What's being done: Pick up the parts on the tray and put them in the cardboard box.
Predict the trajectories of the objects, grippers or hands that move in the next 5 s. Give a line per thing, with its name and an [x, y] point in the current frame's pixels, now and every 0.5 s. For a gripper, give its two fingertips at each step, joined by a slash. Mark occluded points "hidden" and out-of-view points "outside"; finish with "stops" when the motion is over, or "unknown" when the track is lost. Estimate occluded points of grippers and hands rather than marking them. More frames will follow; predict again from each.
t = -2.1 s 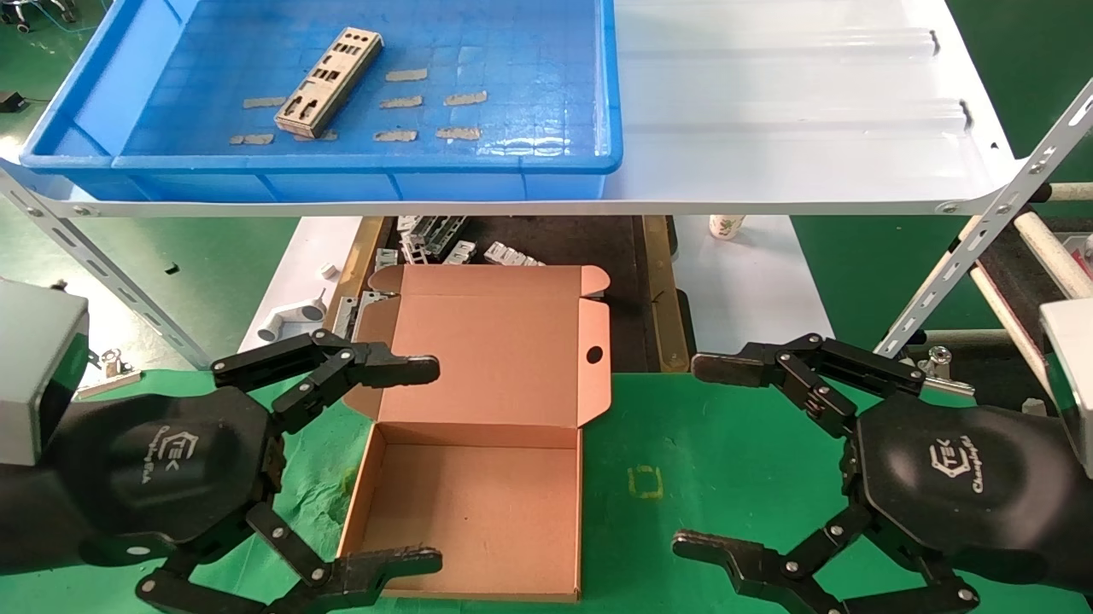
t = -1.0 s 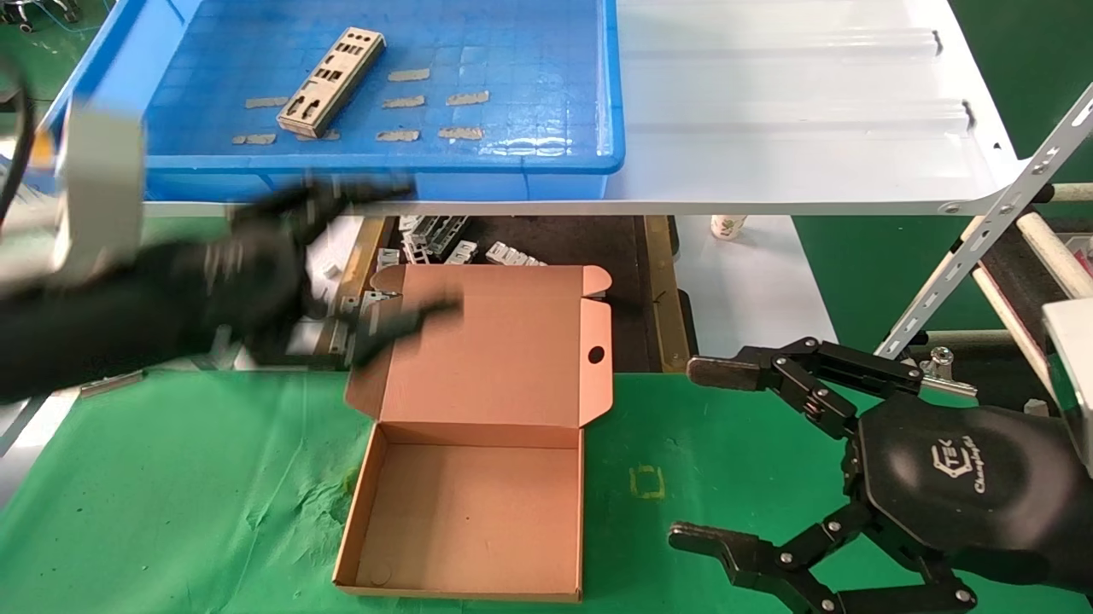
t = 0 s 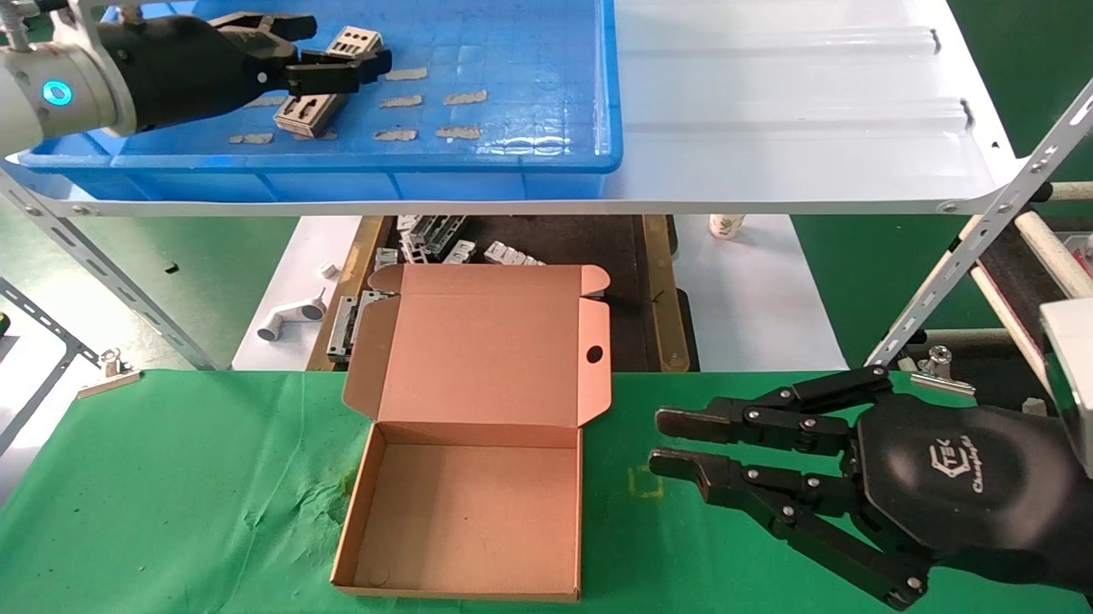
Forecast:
metal I/O shield plate: [330, 77] [330, 77] [330, 77] [328, 76] [325, 75] [320, 72] [320, 46] [360, 50] [454, 150] [471, 447] [487, 482]
left gripper: [316, 26]/[389, 60] [311, 38]/[387, 65] [297, 48]/[374, 73] [286, 49]/[361, 70] [280, 48]/[350, 66] [298, 41]/[348, 57] [308, 24]/[349, 32] [358, 32]/[391, 49] [480, 113]/[488, 172] [509, 418]/[500, 472] [525, 455]/[519, 502]

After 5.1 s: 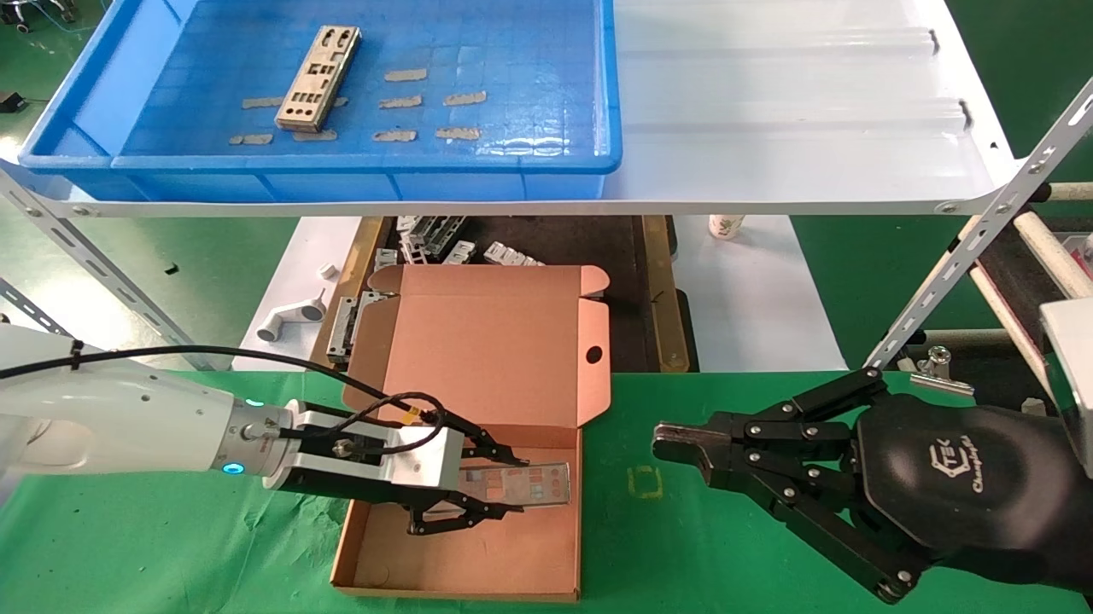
left gripper: [528, 462]/[523, 508] [523, 445]/[517, 512] [519, 428]/[511, 515] [508, 384]/[513, 496] [486, 356]/[502, 484] [457, 353]/[471, 512] [436, 375]/[434, 578] [436, 372]/[438, 569] [437, 368]/[441, 559] stops
right gripper: [654, 435]/[652, 447] [654, 435]/[652, 447] [654, 435]/[652, 447] [660, 414]/[651, 471] [673, 386]/[655, 508] [689, 369]/[669, 537] stops

